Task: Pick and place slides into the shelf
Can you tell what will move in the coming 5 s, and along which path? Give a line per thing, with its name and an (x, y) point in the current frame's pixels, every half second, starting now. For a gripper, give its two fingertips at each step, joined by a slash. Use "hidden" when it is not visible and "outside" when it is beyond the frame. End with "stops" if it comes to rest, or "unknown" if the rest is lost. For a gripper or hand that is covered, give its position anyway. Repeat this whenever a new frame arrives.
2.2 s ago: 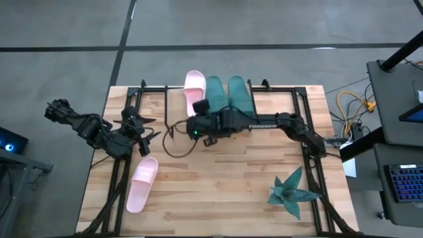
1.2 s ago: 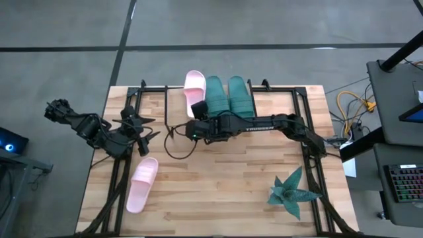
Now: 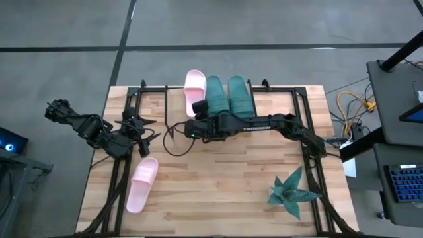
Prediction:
robot's right gripper: (198, 117)/(198, 116) (195, 120)/(194, 119) (199, 121)/(199, 120) (199, 123)/(199, 122) (201, 125)/(200, 121) (201, 130)/(200, 120) (202, 132)/(200, 123) (203, 127)/(202, 120) (200, 128)/(199, 125) (201, 128)/(200, 123) (203, 131)/(201, 121)

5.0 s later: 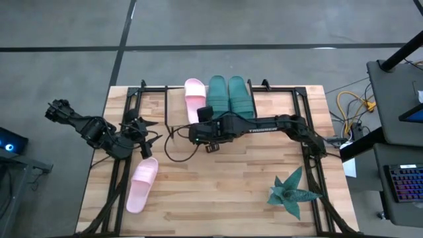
pink slide sandal: (142, 184) (142, 184) (142, 184) (142, 184) (142, 184) (142, 184) (142, 184) (143, 185) (155, 187) (174, 177) (185, 141)
robot's left gripper: (158, 123)/(162, 134) (162, 152)/(163, 163) (152, 170)/(155, 180) (146, 181)/(149, 191) (141, 179)/(145, 189) (141, 176)/(144, 185) (140, 173)/(143, 182) (142, 178)/(142, 178) (152, 177)/(152, 177) (173, 170)/(173, 170) (184, 133)/(184, 133)
robot's right gripper: (203, 131)/(201, 121) (213, 124)/(213, 113) (225, 122)/(226, 112) (232, 124)/(233, 113) stops

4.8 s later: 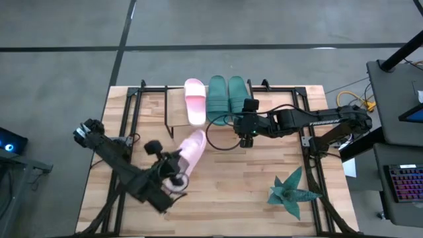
pink slide sandal: (186, 159) (183, 115) (178, 100) stops
robot's left gripper: (182, 149)/(182, 149) (178, 107)/(178, 107) (170, 92)/(170, 92) (172, 88)/(172, 88) (170, 88)/(170, 88) (171, 88)/(171, 88) (167, 87)/(167, 87) (173, 89)/(173, 89) (175, 93)/(175, 93) (174, 93)/(175, 95) (172, 91)/(174, 99)

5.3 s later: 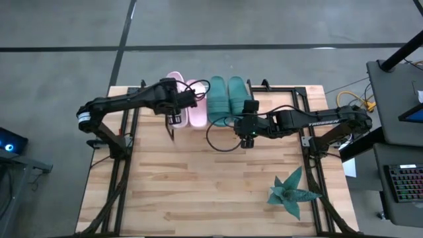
robot's left gripper: (174, 95)/(176, 103) (176, 96)/(177, 105) (177, 87)/(179, 95) (178, 86)/(178, 87) (178, 88)/(178, 89) (180, 93)/(180, 94) (179, 91)/(179, 92) (175, 95)/(175, 101) (176, 92)/(176, 97) (180, 93)/(180, 93) (180, 90)/(180, 90)

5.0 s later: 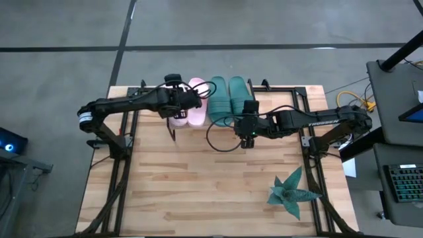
robot's left gripper: (180, 90)/(180, 90) (181, 90)/(181, 90) (183, 95)/(183, 95) (181, 95)/(181, 95) (187, 115)/(187, 121) (183, 119)/(183, 128) (180, 118)/(180, 126) (180, 115)/(180, 122) (180, 117)/(180, 121) (179, 117)/(179, 118) (183, 123)/(183, 123)

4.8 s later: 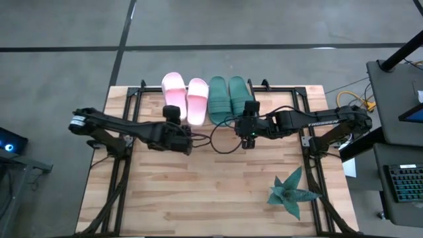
pink slide sandal: (198, 102) (198, 104) (198, 105) (198, 105) (198, 105) (198, 105) (198, 105) (198, 105) (200, 107) (202, 108) (203, 108)
pink slide sandal: (175, 97) (176, 104) (177, 104) (177, 104) (177, 104) (177, 104) (178, 104) (174, 104) (178, 105) (181, 107) (182, 108)
robot's left gripper: (180, 118)/(180, 119) (184, 125)/(184, 126) (186, 129)/(186, 129) (186, 126)/(186, 134) (182, 116)/(184, 127) (175, 97)/(178, 107) (171, 89)/(174, 99) (172, 94)/(172, 94) (180, 95)/(180, 95) (180, 99)/(180, 99) (183, 102)/(184, 109)

